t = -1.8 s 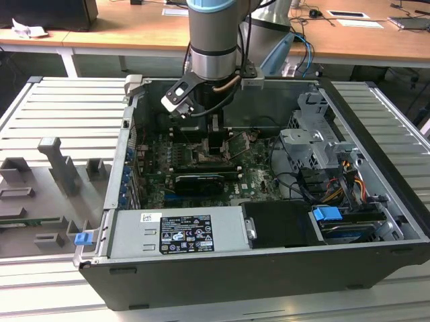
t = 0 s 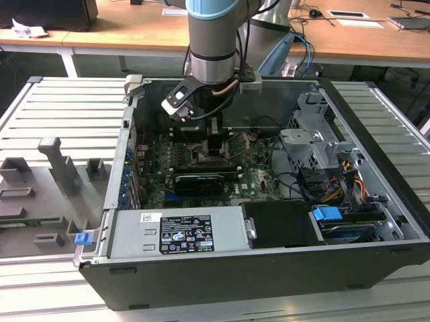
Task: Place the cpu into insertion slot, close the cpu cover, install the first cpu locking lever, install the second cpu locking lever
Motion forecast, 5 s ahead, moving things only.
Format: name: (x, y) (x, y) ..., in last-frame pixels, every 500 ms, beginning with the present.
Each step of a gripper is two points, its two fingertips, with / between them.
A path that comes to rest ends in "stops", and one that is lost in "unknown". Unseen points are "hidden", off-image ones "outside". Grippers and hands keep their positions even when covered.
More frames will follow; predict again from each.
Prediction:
gripper: (213, 158)/(212, 145) (213, 159)/(211, 145) (213, 160)/(211, 146) (212, 160)/(210, 147) (211, 162)/(209, 149) (208, 164)/(207, 150) stops

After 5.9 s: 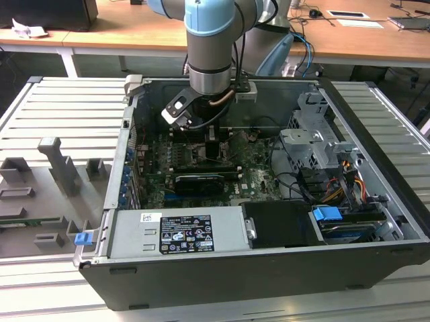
gripper: (211, 165)/(210, 148) (211, 165)/(210, 147) (212, 163)/(210, 148) (211, 161)/(211, 153) (211, 156)/(211, 156) stops

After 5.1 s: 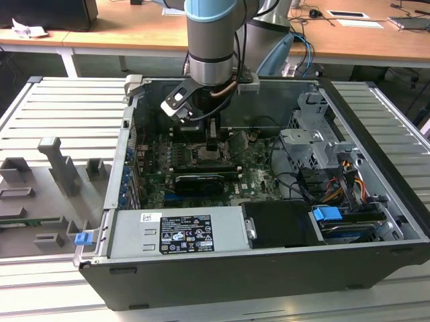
gripper: (211, 153)/(211, 153) (212, 152)/(212, 152) (212, 150)/(212, 150) (214, 150)/(214, 149) (215, 148)/(215, 148) (215, 148)/(215, 148) (215, 147)/(215, 147) (216, 145)/(216, 145) (217, 143)/(217, 143) (217, 141)/(217, 141) (223, 141)/(223, 141)

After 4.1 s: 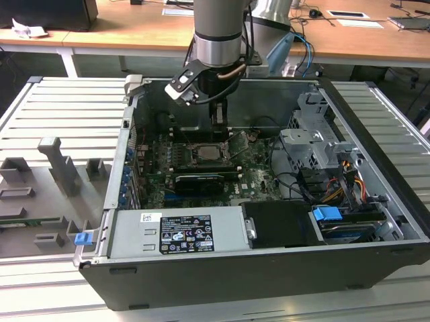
gripper: (217, 142)/(217, 142) (219, 141)/(219, 141) (224, 141)/(224, 141) (226, 141)/(226, 141) (228, 141)/(228, 141) (229, 140)/(229, 140) (230, 137)/(229, 137) (232, 137)/(232, 136) (236, 137)/(236, 136) (241, 136)/(241, 136) (246, 136)/(246, 136)

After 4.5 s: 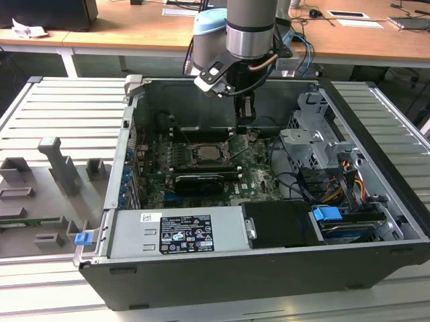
gripper: (241, 136)/(241, 136) (246, 136)/(246, 136) (252, 136)/(252, 136) (258, 136)/(258, 136) (263, 136)/(263, 136) (268, 136)/(268, 136) (269, 136)/(269, 136) (266, 138)/(266, 138) (265, 141)/(265, 140) (265, 143)/(264, 142) (262, 144)/(262, 144)

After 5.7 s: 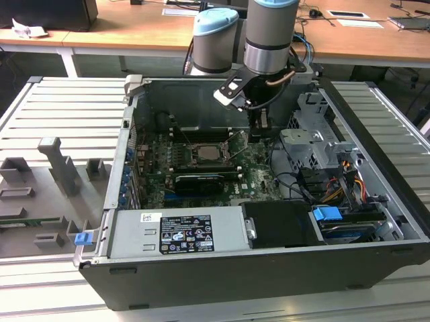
metal CPU cover: (236, 144) (232, 143) (228, 143) (225, 142) (223, 142) (221, 143) (219, 143) (214, 146) (209, 152) stops
gripper: (253, 145)/(253, 145) (248, 145)/(248, 145) (243, 145)/(243, 145) (238, 145)/(238, 145) (236, 145)/(236, 145) (234, 145)/(234, 145) (233, 145)/(233, 145) (232, 145)/(232, 145) stops

